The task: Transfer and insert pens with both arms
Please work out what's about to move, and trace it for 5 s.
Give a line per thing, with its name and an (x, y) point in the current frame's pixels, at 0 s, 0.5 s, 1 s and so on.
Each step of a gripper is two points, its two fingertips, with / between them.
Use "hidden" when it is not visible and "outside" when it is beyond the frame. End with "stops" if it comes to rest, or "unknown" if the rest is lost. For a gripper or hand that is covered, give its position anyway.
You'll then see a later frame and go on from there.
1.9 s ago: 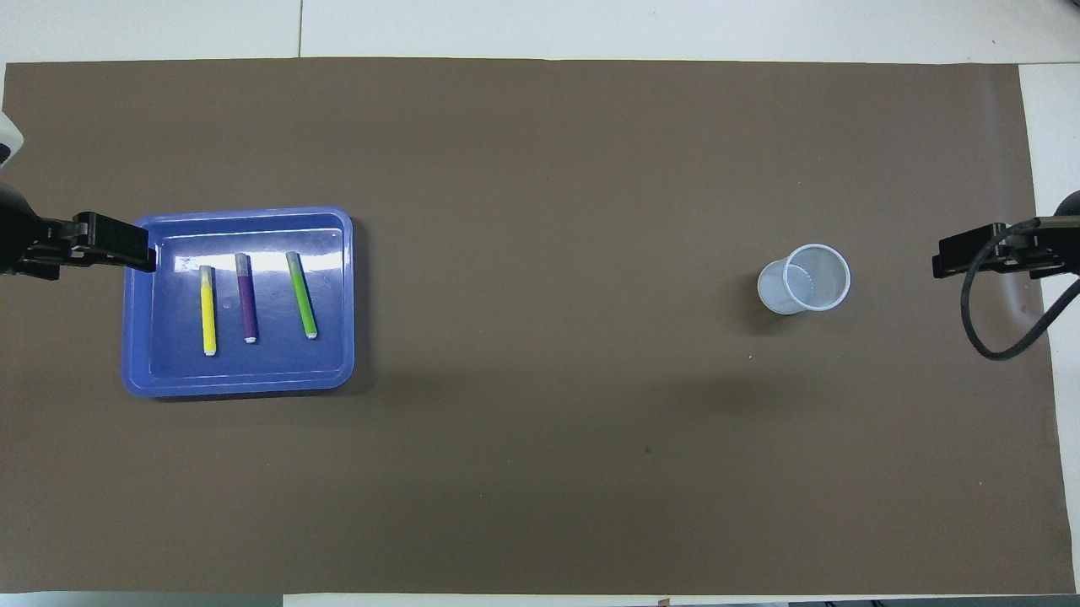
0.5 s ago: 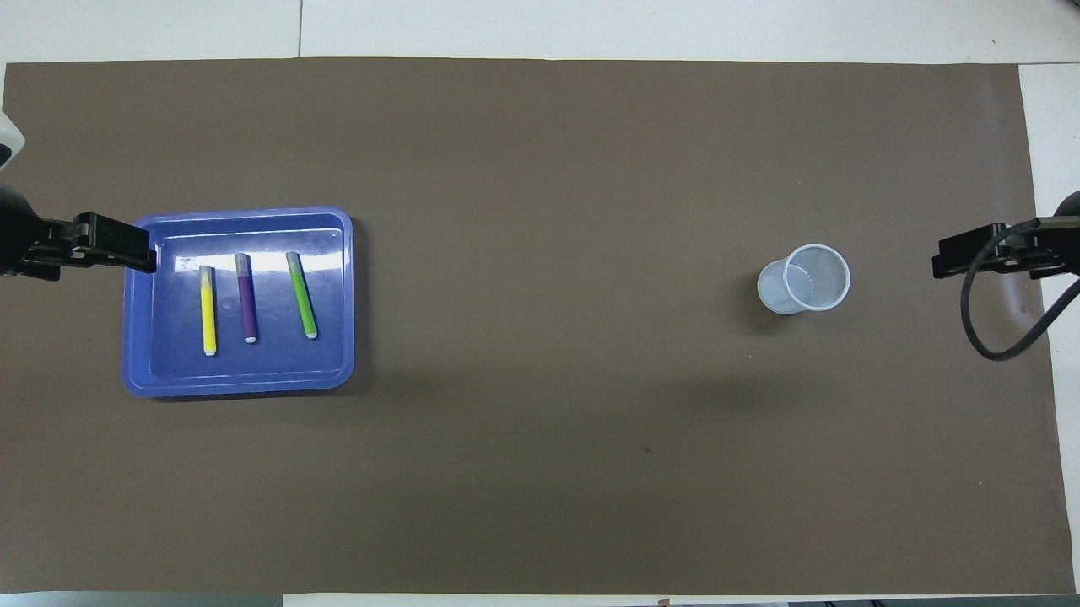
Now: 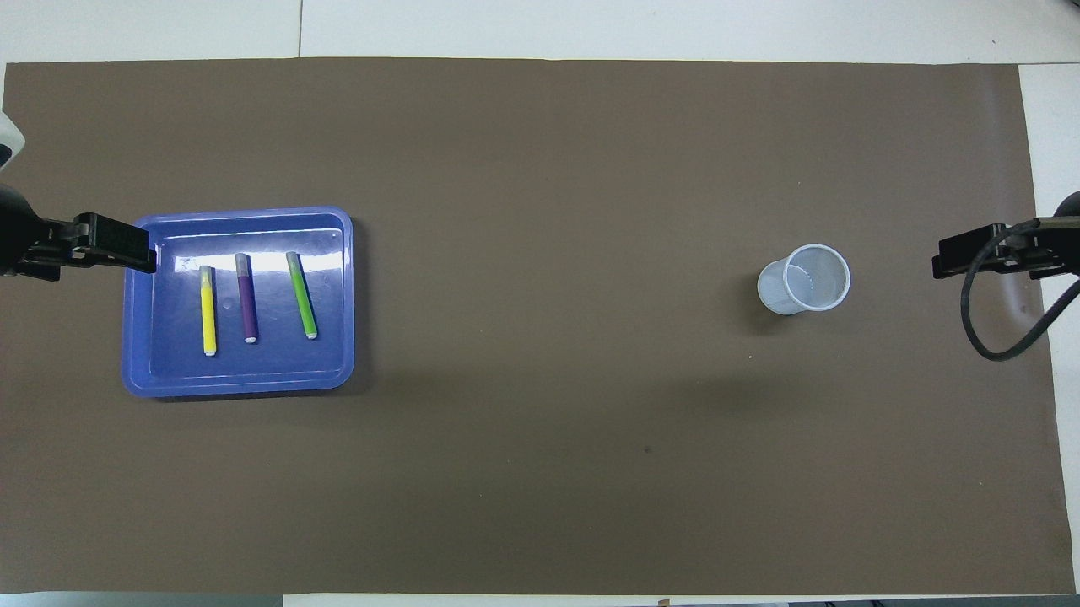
yellow pen: (208, 310) (208, 310) (208, 310) (208, 310) (208, 310) (208, 310) (208, 310) (204, 311) (195, 307) (212, 296) (283, 282)
robot's left gripper: (146, 261)/(55, 268) (148, 262)/(57, 270) (149, 285)/(66, 294) (183, 295)/(115, 301) (219, 294)/(166, 297) (219, 297)/(171, 300) (215, 298)/(181, 300) (205, 299)/(195, 300) (203, 294)/(193, 295) (195, 277)/(183, 279) (279, 262)/(270, 271)

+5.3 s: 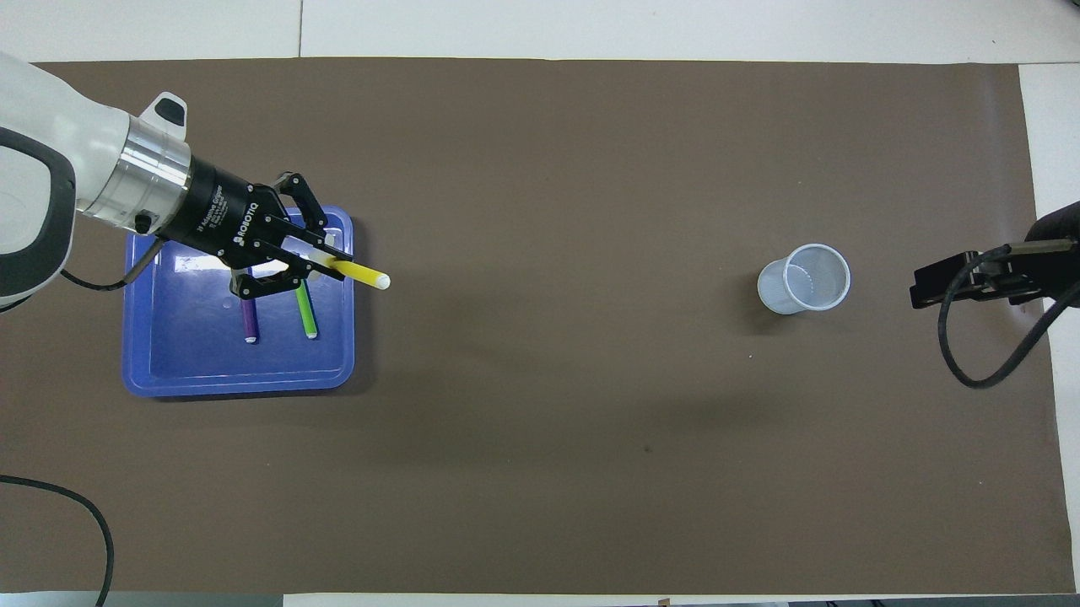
yellow pen: (348, 268) (426, 275) (575, 284) (640, 313) (641, 315) (641, 314) (641, 313) (638, 310) (630, 312) (680, 319) (756, 324)
robot's left gripper: (339, 258)/(333, 271) (479, 273)/(477, 287) (571, 278)/(573, 292) (626, 313)/(628, 327) (626, 313)/(628, 327) (625, 312)/(628, 326) (626, 310)/(628, 324) (624, 306)/(626, 321) (620, 296)/(625, 322) (572, 251)/(593, 330) (496, 233)/(511, 309)
robot's right gripper: (1010, 293)/(920, 296) (954, 301)/(881, 297) (853, 312)/(793, 304) (745, 303)/(683, 286) (711, 304)/(660, 291) (698, 309)/(657, 300) (686, 306)/(657, 300) (668, 302)/(654, 299) (668, 302)/(656, 299) (706, 305)/(694, 304) (857, 289)/(843, 294)

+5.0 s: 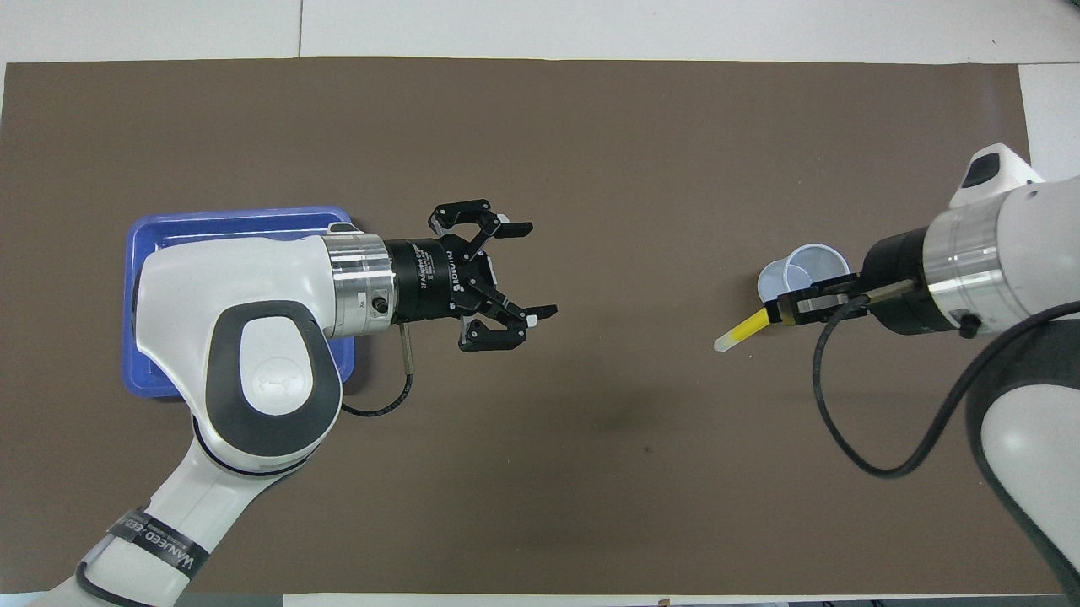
yellow pen: (751, 325) (865, 285) (841, 277) (829, 301) (818, 286) (825, 292) (825, 292) hidden hidden hidden hidden
purple pen: hidden hidden (246, 298) (246, 298) (246, 298) (246, 298) (248, 298) (253, 298) (248, 296) (256, 290) (321, 285)
robot's left gripper: (499, 232)/(515, 308) (428, 239)/(419, 313) (320, 239)/(287, 300) (247, 265)/(189, 290) (274, 277)/(215, 284) (275, 284)/(223, 286) (271, 287)/(232, 288) (257, 288)/(247, 288) (251, 285)/(241, 286) (248, 268)/(237, 271) (352, 266)/(344, 277)
robot's right gripper: (852, 290)/(838, 295) (889, 272)/(876, 278) (860, 260)/(848, 265) (846, 289)/(835, 294) (866, 275)/(823, 293) (789, 253)/(728, 268) (674, 297)/(612, 278) (642, 304)/(578, 279) (640, 302)/(577, 277) (631, 301)/(568, 275) (626, 300)/(564, 272)

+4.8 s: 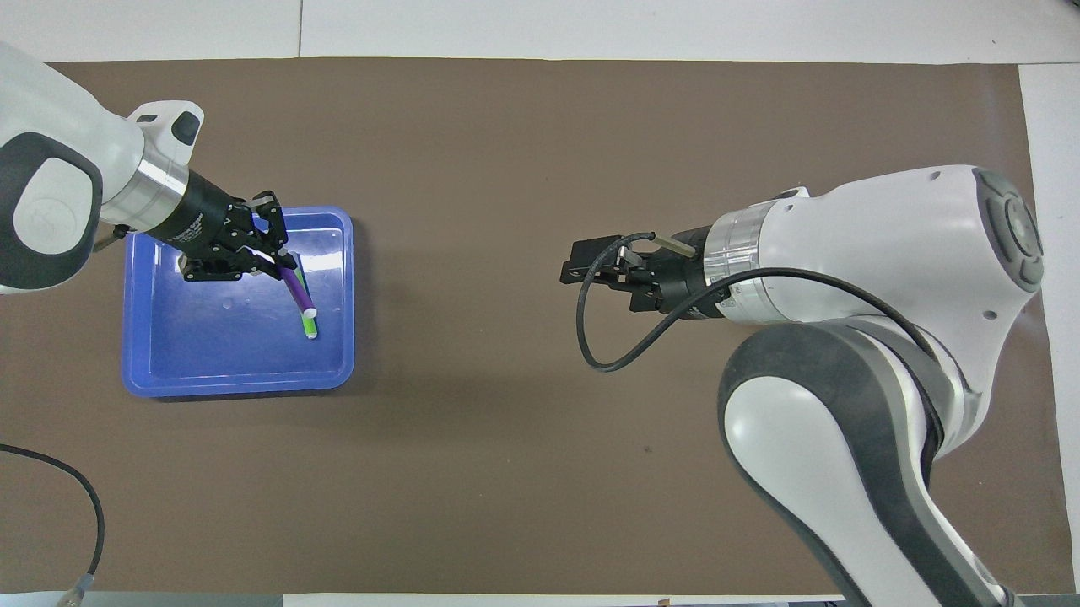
purple pen: (292, 283) (385, 289) (532, 325) (533, 317) (535, 314) (537, 314) (537, 308) (685, 291) (847, 271) (870, 267) (858, 275)
robot's left gripper: (309, 262)/(300, 271) (439, 300)/(434, 313) (526, 318)/(525, 331) (527, 310)/(527, 323) (526, 309)/(526, 323) (526, 309)/(526, 322) (523, 300)/(523, 322) (451, 252)/(451, 327) (360, 238)/(347, 309) (313, 252)/(272, 305) (311, 270)/(255, 293)
robot's right gripper: (630, 301)/(567, 275) (622, 297)/(560, 268) (583, 286)/(522, 255) (572, 313)/(508, 291) (576, 310)/(531, 297) (559, 303)/(539, 298) (559, 300)/(547, 296) (693, 271)/(680, 269) (914, 237)/(900, 245) (882, 246)/(869, 252) (867, 266)/(855, 271)

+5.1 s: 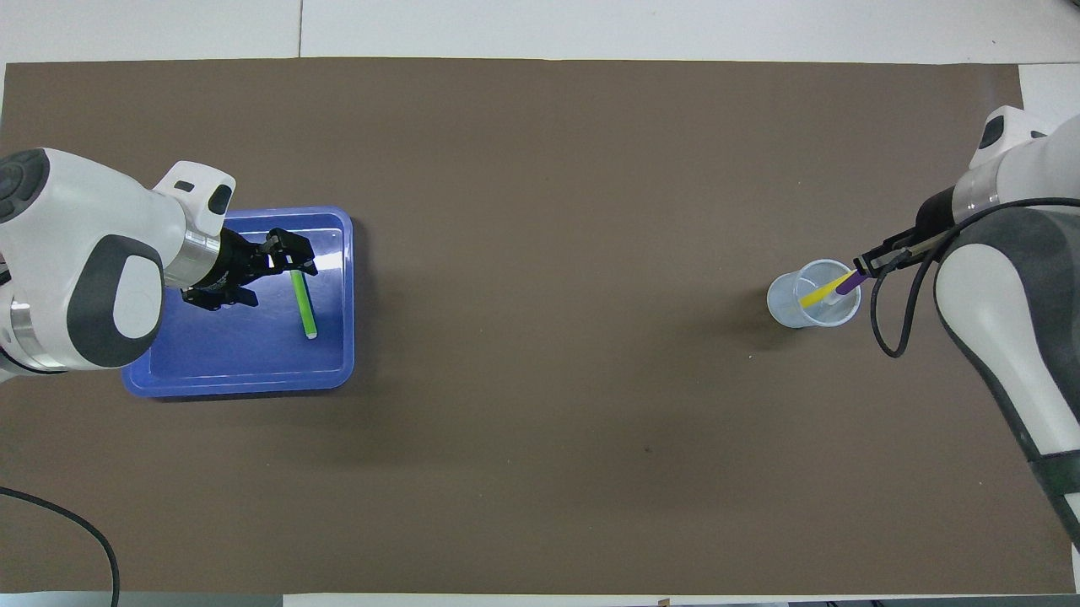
purple pen: (854, 278) (844, 297) (831, 296) (830, 297) (830, 297) hidden hidden hidden hidden hidden hidden
green pen: (302, 295) (302, 295) (305, 295) (308, 295) (295, 287) (299, 275) (353, 274) (450, 314) (495, 302) stops
robot's left gripper: (315, 274)/(258, 291) (332, 287)/(287, 291) (328, 289)/(292, 291) (314, 289)/(303, 290) (293, 281)/(283, 282) (289, 260)/(279, 265) (373, 269)/(367, 281) (456, 307)/(453, 320) (494, 297)/(494, 310) stops
robot's right gripper: (865, 271)/(854, 276) (869, 277)/(847, 287) (855, 249)/(798, 271) (753, 260)/(701, 258) (674, 280)/(620, 258) (595, 287)/(535, 260) (575, 296)/(514, 264) (573, 298)/(514, 260) (555, 312)/(494, 277) (575, 299)/(515, 270) (569, 294)/(512, 269)

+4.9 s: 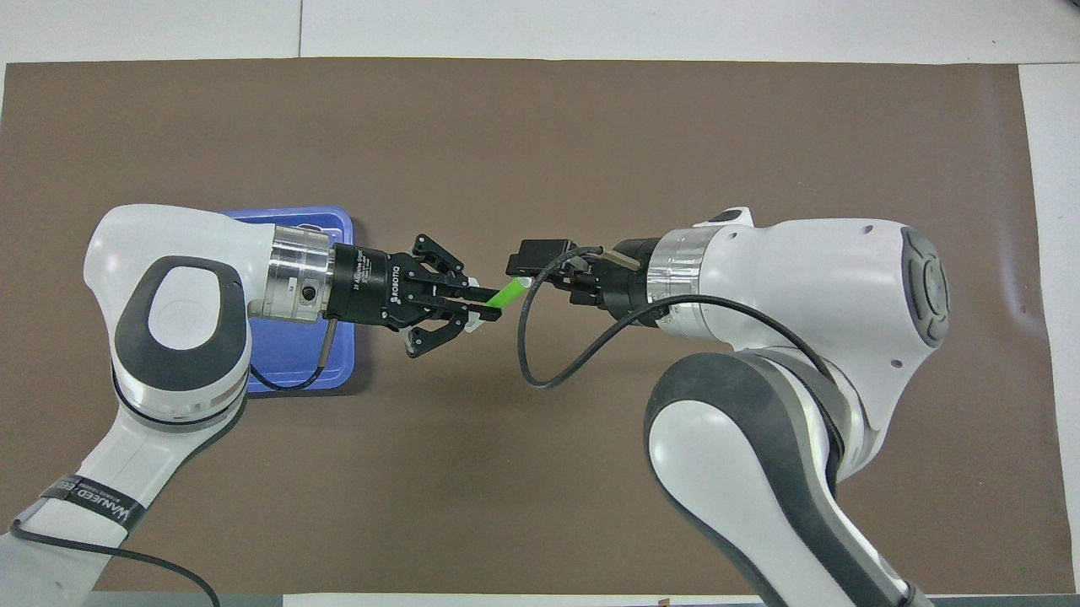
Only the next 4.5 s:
green pen: (501, 298) (501, 298) (498, 295) (499, 293) (500, 293) (501, 292) (514, 291) (762, 272) (818, 275) (832, 284)
robot's left gripper: (497, 297)/(497, 309) (496, 296)/(497, 308) (495, 291)/(495, 304) (496, 291)/(497, 304) (496, 291)/(497, 303) (495, 290)/(497, 303) (488, 269)/(492, 306) (443, 248)/(442, 323) (423, 225)/(418, 301) (398, 205)/(388, 282)
robot's right gripper: (571, 294)/(514, 267) (556, 294)/(511, 274) (539, 299)/(503, 288) (534, 297)/(507, 289) (535, 280)/(508, 271) (525, 272)/(512, 268) (554, 272)/(541, 270) (791, 232)/(778, 236) (848, 241)/(836, 249) (831, 254)/(821, 262)

